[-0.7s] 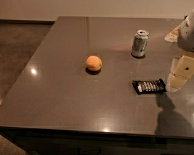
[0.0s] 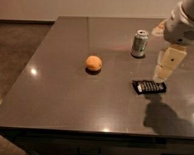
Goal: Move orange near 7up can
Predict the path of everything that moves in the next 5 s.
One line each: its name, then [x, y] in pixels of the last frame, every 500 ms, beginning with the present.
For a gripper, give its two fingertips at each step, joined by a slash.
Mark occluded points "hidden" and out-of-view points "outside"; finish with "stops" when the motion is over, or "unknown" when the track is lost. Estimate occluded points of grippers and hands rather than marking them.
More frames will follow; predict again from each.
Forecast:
orange: [94, 63] [94, 63] [94, 63] [94, 63] [94, 63] [94, 63] [94, 63] [94, 63] [94, 63] [97, 62] [102, 57]
robot gripper: [158, 81]/[153, 33] [139, 74]/[132, 30] [122, 72]/[115, 33] [114, 73]/[105, 37] [108, 75]/[98, 40] [105, 76]/[94, 43] [102, 77]/[91, 45] [100, 77]/[89, 49] [97, 74]/[90, 54] [98, 68]/[94, 56] [104, 63]/[100, 52]

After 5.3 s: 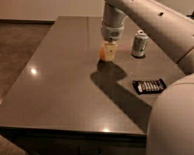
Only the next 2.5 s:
orange: [107, 54] [112, 53] [116, 52] [119, 51] [121, 51] [122, 51]
robot gripper: [108, 60]/[104, 49] [113, 59]/[109, 48] [118, 58]/[114, 48] [121, 57]/[117, 47] [122, 57]/[119, 46] [123, 57]/[120, 47]

